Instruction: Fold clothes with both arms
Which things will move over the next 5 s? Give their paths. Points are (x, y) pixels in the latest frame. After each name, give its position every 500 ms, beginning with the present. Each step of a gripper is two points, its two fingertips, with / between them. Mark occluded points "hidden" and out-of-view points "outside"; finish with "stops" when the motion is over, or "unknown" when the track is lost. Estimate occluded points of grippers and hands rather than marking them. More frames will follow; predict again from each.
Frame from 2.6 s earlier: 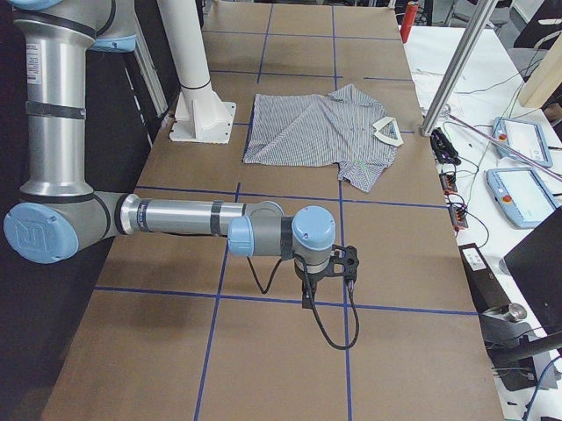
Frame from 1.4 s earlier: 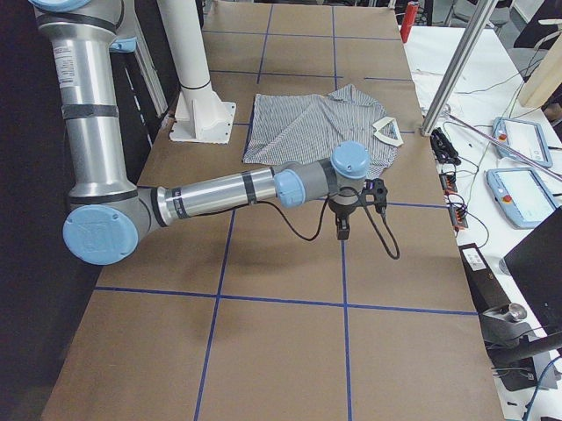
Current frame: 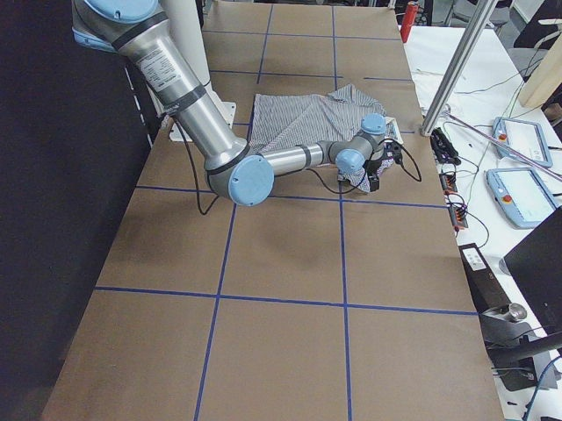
robot's left gripper: outside/(338, 1) outside/(338, 1) outside/(339, 1) outside/(339, 1) outside/(339, 1) outside/(339, 2) outside/(340, 2) outside/(340, 2) (349, 1)/(345, 9) (347, 33)/(350, 41) (349, 63)/(355, 71)
robot's right gripper: (367, 173)/(372, 190) (366, 178)/(371, 196) (364, 181)/(368, 196) (366, 184)/(367, 188) (367, 172)/(367, 173) (353, 143)/(353, 143) (362, 137)/(362, 138) (368, 137)/(368, 138) (365, 122)/(368, 135) (349, 121)/(350, 136) (328, 136)/(333, 152)

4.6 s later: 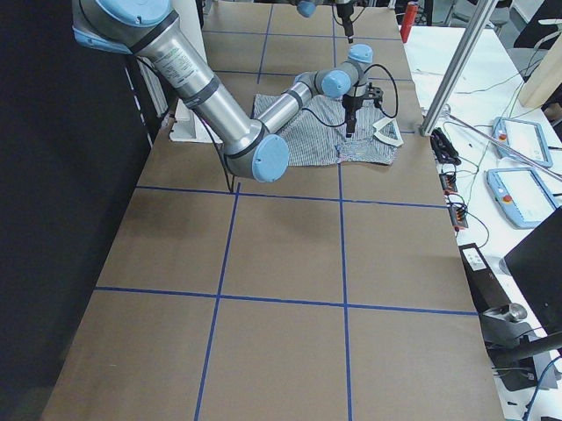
robot's left gripper: (347, 38)/(350, 46) (350, 66)/(356, 74) (349, 80)/(354, 89) (349, 81)/(352, 90) (349, 82)/(352, 90) (349, 83)/(352, 91) (350, 85)/(352, 91) (352, 88)/(352, 89) (355, 91)/(355, 91) (359, 110)/(359, 110) (358, 110)/(361, 115)
robot's right gripper: (345, 123)/(347, 138) (326, 137)/(331, 153) (324, 136)/(329, 153) (324, 135)/(329, 151) (325, 135)/(329, 151) (325, 135)/(329, 152) (325, 135)/(329, 152) (325, 136)/(329, 152) stops

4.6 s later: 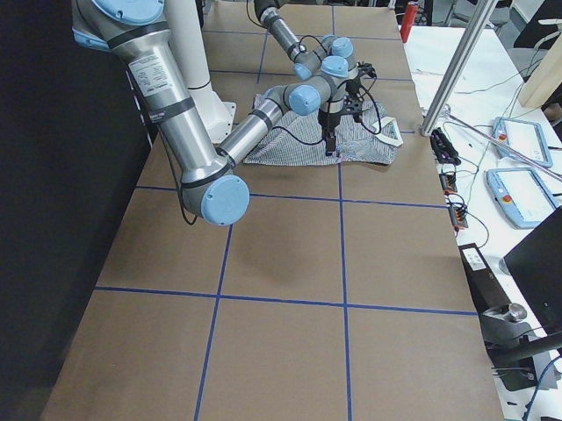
robot's left gripper: (359, 111)/(359, 111) (357, 109)/(361, 115) (343, 96)/(348, 105) (324, 75)/(327, 84) (318, 70)/(320, 79) (317, 71)/(319, 79) (315, 72)/(318, 81) (315, 72)/(318, 81) (315, 73)/(317, 81) (308, 76)/(311, 85) (265, 86)/(271, 96)
robot's right gripper: (324, 138)/(328, 155) (324, 139)/(328, 156) (315, 138)/(316, 155) (284, 137)/(281, 154) (260, 145)/(254, 160) (253, 150)/(247, 165) (249, 151)/(243, 166) (246, 157)/(243, 165) (244, 159)/(244, 160) (248, 156)/(247, 156) (250, 150)/(250, 150)

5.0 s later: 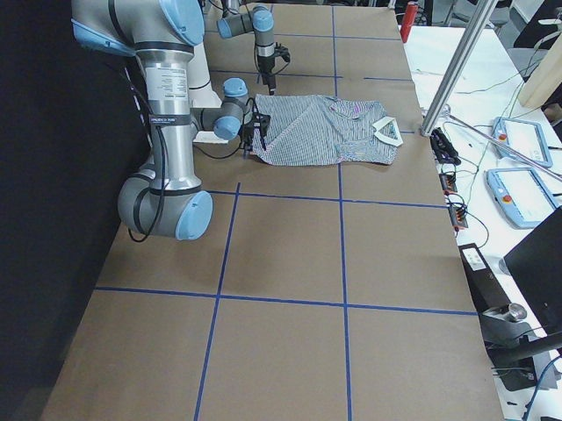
striped polo shirt: (321, 132) (321, 131) (321, 131) (321, 131) (321, 131) (321, 131) (320, 130) (308, 128) stops
robot's left gripper: (265, 86)/(271, 96) (249, 90)/(256, 101) (250, 92)/(256, 102) (253, 92)/(259, 102) (255, 93)/(261, 101) (257, 98)/(257, 99) (256, 94)/(257, 94) (247, 84)/(248, 84) (233, 72)/(233, 73) (247, 69)/(248, 69) (280, 60)/(280, 60)
robot's right gripper: (250, 150)/(250, 150) (252, 148)/(252, 148) (253, 147)/(253, 147) (253, 147)/(253, 147) (253, 147)/(253, 148) (253, 147)/(253, 147) (252, 146)/(252, 147) (237, 147)/(237, 147) (221, 138)/(221, 139) (247, 132)/(247, 132) (296, 132)/(296, 133)

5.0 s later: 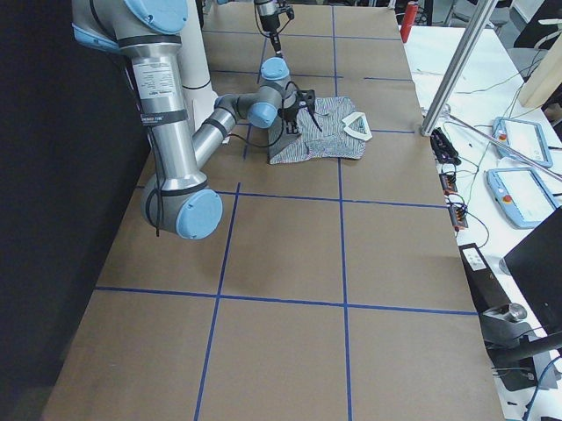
striped polo shirt: (312, 127) (319, 126) (325, 126) (330, 126) stops
robot's left gripper: (280, 60)/(280, 60) (315, 72)/(315, 73) (335, 84)/(335, 84) (345, 87)/(345, 87) (346, 87)/(346, 88) (346, 87)/(348, 89) (343, 83)/(349, 89) (339, 81)/(345, 87) stops
robot's right gripper: (296, 132)/(296, 133) (338, 137)/(338, 137) (355, 144)/(355, 144) (364, 146)/(364, 146) (366, 146)/(366, 147) (363, 148)/(364, 150) (356, 140)/(356, 156) (330, 143)/(329, 161) (310, 148)/(309, 166) (301, 150)/(301, 167) (300, 154)/(300, 165)

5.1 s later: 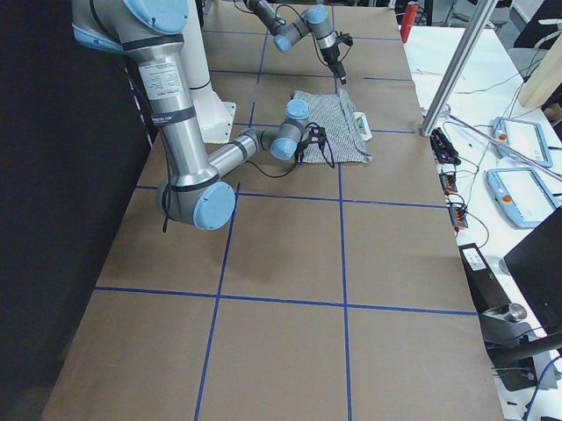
striped polo shirt: (331, 127) (311, 137) (291, 147) (273, 156) (269, 158) (269, 158) (269, 158) (269, 158) (269, 158) (275, 154) (289, 145)
robot's left gripper: (337, 79)/(344, 85) (337, 79)/(343, 84) (337, 78)/(343, 83) (336, 78)/(342, 84) (304, 90)/(311, 97) (270, 102)/(277, 111) (266, 107)/(273, 115) (267, 109)/(274, 117) (270, 113)/(272, 116) (279, 111)/(279, 111) (304, 105)/(304, 105)
robot's right gripper: (300, 157)/(300, 164) (298, 162)/(298, 163) (258, 171)/(258, 172) (218, 165)/(217, 166) (237, 141)/(234, 156) (258, 125)/(254, 146) stops

